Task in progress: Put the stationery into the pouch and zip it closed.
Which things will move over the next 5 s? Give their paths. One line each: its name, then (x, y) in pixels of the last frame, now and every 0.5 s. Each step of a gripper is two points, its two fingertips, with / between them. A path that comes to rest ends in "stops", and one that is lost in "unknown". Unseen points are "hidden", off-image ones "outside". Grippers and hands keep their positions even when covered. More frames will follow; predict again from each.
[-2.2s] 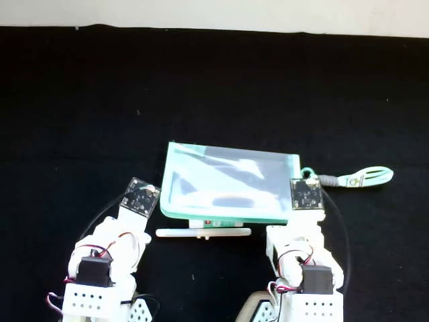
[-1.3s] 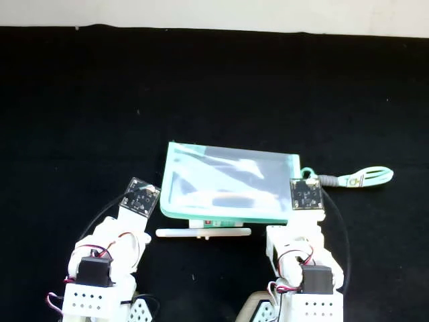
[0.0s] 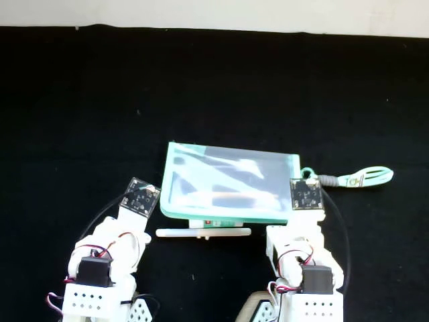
translucent mint zipper pouch: (230, 183) (230, 183) (230, 183) (230, 183) (231, 178) (234, 164) (234, 175) stops
left gripper: (121, 223)/(126, 225) (121, 223)/(126, 225) (122, 217)/(127, 219) (126, 186)/(131, 187) (131, 157)/(135, 158) (129, 156)/(133, 156) (117, 153)/(121, 154) (105, 137)/(110, 138) (107, 125)/(113, 127) (123, 156)/(143, 163) (129, 174)/(169, 189)
right gripper: (295, 218)/(300, 218) (295, 218)/(300, 218) (295, 218)/(300, 218) (295, 218)/(300, 218) (294, 209)/(300, 209) (291, 179)/(297, 178) (294, 198)/(300, 197) (310, 197)/(316, 196) (342, 180)/(349, 180) (356, 169)/(366, 171) (357, 173)/(374, 182)

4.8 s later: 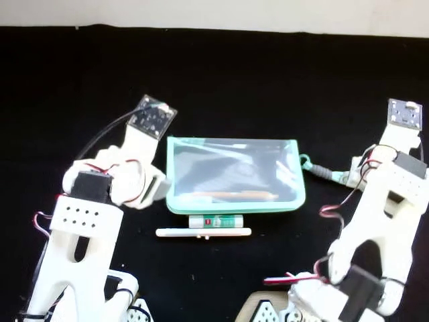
translucent mint zipper pouch: (235, 175) (235, 175) (235, 175) (235, 175) (237, 180) (230, 188) (229, 188) (264, 190) (263, 197) (251, 205) (257, 215)
left gripper: (127, 171)/(167, 185) (130, 177)/(171, 195) (130, 177)/(171, 195) (130, 177)/(171, 195) (130, 177)/(171, 195) (130, 177)/(171, 195) (130, 177)/(172, 195) (131, 176)/(173, 194) (117, 171)/(160, 184) (95, 152)/(146, 157) (120, 147)/(178, 160)
right gripper: (355, 175)/(370, 180) (360, 170)/(379, 186) (362, 173)/(375, 184) (368, 173)/(372, 177) (356, 153)/(361, 156) (341, 111)/(353, 113) (332, 64)/(349, 68) (293, 18)/(310, 19) (251, 16)/(269, 18) (248, 51)/(268, 52) (300, 91)/(323, 95)

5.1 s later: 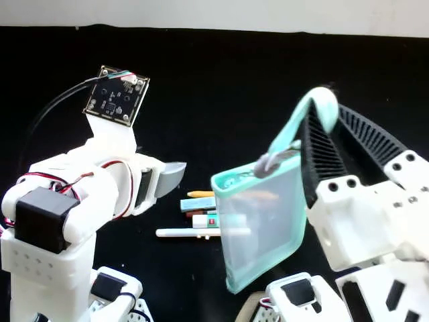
translucent mint zipper pouch: (258, 217) (258, 219) (258, 219) (256, 221) (255, 224) (254, 226) (254, 228) (250, 228) (247, 225) (235, 207) (201, 181)
left gripper: (127, 148)/(186, 163) (167, 148)/(212, 169) (181, 149)/(224, 173) (186, 159)/(227, 184) (183, 165)/(221, 189) (182, 169)/(216, 192) (181, 173)/(211, 195) (183, 180)/(204, 196) (189, 185)/(198, 194) (179, 176)/(187, 183) (158, 164)/(166, 170)
right gripper: (312, 99)/(336, 104) (316, 108)/(339, 113) (316, 109)/(339, 113) (315, 109)/(338, 113) (319, 116)/(342, 120) (326, 128)/(350, 132) (334, 141)/(359, 145) (341, 142)/(366, 147) (351, 139)/(375, 145) (354, 139)/(378, 146) (343, 129)/(366, 137)

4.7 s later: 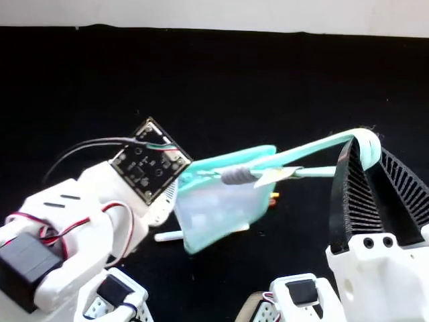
translucent mint zipper pouch: (223, 195) (186, 172) (161, 172) (151, 177) (155, 199) (147, 198) (139, 192) (143, 184) (148, 174) (151, 180) (152, 180)
left gripper: (168, 172)/(177, 178) (151, 159)/(159, 164) (137, 148)/(145, 153) (111, 165)/(120, 169) (94, 180)/(135, 192) (92, 186)/(120, 195) (95, 186)/(104, 190) (96, 171)/(102, 174) (98, 157)/(103, 159) (98, 160)/(103, 163) (98, 160)/(103, 163)
right gripper: (355, 138)/(379, 146) (335, 123)/(357, 131) (308, 101)/(326, 107) (274, 108)/(294, 110) (269, 110)/(289, 111) (267, 107)/(287, 107) (265, 104)/(285, 105) (266, 106)/(286, 107) (275, 107)/(295, 109) (301, 98)/(320, 100) (327, 94)/(347, 97)

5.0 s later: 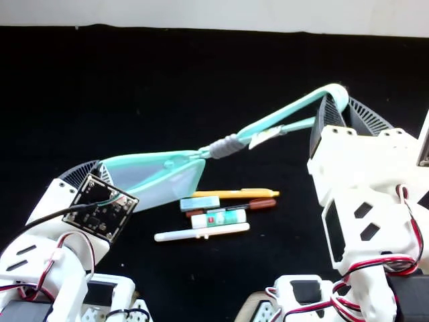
translucent mint zipper pouch: (152, 180) (152, 180) (151, 180) (150, 180) (147, 178) (144, 176) (144, 173) (141, 161) (137, 158) stops
green and white glue stick: (219, 219) (219, 219) (219, 219) (219, 219) (219, 219) (219, 219) (219, 219) (219, 219) (219, 219) (219, 219) (210, 222)
left gripper: (98, 160)/(103, 163) (97, 160)/(102, 162) (97, 160)/(101, 162) (96, 160)/(101, 162) (92, 154)/(97, 156) (88, 148)/(94, 150) (87, 144)/(93, 145) (84, 122)/(90, 122) (74, 119)/(80, 120) (69, 120)/(75, 120) (68, 120)/(74, 120)
right gripper: (327, 94)/(347, 97) (314, 115)/(339, 115) (300, 136)/(332, 133) (265, 170)/(295, 165) (245, 185)/(273, 178) (247, 191)/(271, 184) (249, 206)/(267, 197) (233, 227)/(246, 211) (220, 237)/(235, 217) stops

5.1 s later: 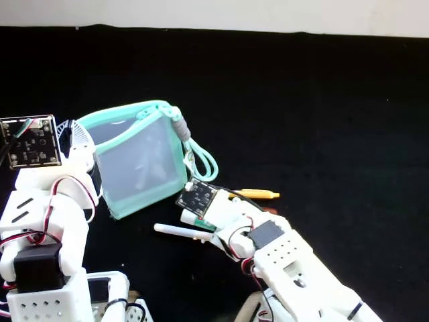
green and white glue stick: (208, 223) (210, 223) (207, 222) (207, 216) (208, 207) (188, 145) (156, 117) (126, 87) (103, 100) (102, 111) (98, 116)
right gripper: (220, 236)/(232, 218) (216, 238)/(231, 215) (214, 234)/(224, 217) (213, 227)/(222, 214) (210, 218)/(221, 208) (185, 158)/(200, 148) (150, 130)/(168, 115) (121, 102)/(141, 92) (100, 110)/(117, 103) (97, 109)/(111, 103) (109, 108)/(114, 106)

